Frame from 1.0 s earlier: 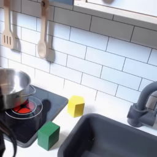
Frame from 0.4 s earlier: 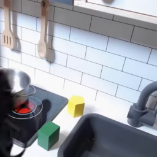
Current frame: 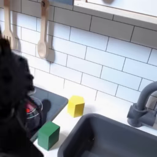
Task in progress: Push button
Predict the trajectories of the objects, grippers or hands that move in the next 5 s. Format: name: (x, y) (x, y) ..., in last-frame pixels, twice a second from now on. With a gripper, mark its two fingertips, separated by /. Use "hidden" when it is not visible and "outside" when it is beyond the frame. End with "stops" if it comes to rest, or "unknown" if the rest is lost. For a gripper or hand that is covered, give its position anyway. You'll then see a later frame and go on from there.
black robot gripper: outside (33, 119)/(34, 115) (32, 90)/(33, 85) (30, 53)/(31, 49) (29, 25)/(30, 21) (28, 13)/(29, 9) (27, 5)/(28, 1) outside outside outside outside

